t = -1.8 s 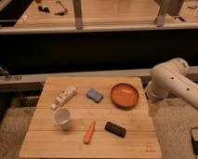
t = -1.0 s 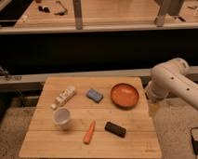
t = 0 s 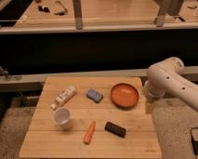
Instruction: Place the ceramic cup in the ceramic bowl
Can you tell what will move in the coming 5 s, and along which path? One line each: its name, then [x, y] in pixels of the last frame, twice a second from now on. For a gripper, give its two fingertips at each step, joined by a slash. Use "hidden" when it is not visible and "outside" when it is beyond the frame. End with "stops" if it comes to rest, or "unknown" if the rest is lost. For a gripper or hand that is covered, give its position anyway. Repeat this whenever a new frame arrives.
robot's right gripper: [147, 112]/[142, 93] [139, 110]/[133, 91] [127, 108]/[120, 90] [119, 107]/[112, 89] [113, 106]/[104, 89] [103, 106]/[94, 89] [95, 107]/[85, 91] [90, 108]/[79, 93] [85, 112]/[72, 96] [81, 114]/[66, 100] [79, 116]/[64, 103]

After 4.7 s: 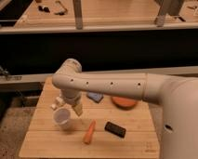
pale ceramic cup: [63, 118] [63, 118] [63, 118] [63, 118] [63, 118] [63, 118] [62, 119] [58, 121] [60, 119] [61, 116] [64, 111]
robot's right gripper: [81, 115]/[66, 101] [79, 117]/[63, 104] [79, 118]/[63, 107] [79, 121]/[62, 111] [78, 124]/[60, 115] [75, 126]/[60, 118] [72, 128]/[59, 121] [67, 126]/[61, 123] [67, 122]/[65, 121] [70, 117]/[69, 116] [74, 112]/[71, 111]

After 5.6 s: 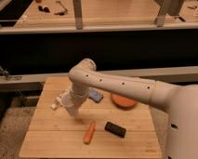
pale ceramic cup: [69, 105] [76, 99] [86, 95] [95, 93] [102, 92] [105, 91] [108, 90] [112, 89] [115, 89] [116, 89] [117, 89]
robot's right gripper: [79, 107]/[77, 105] [84, 102]/[82, 100] [95, 98]/[92, 96] [102, 96]/[99, 94] [109, 95]/[105, 92] [112, 93]/[110, 91] [115, 92]/[113, 90] [118, 92]/[116, 90] [121, 93]/[118, 90] [123, 95]/[119, 90] [124, 96]/[120, 90]

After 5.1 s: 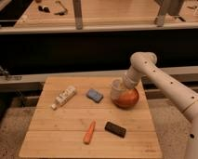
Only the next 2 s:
pale ceramic cup: [117, 89] [119, 91] [118, 91] [120, 93] [126, 96]

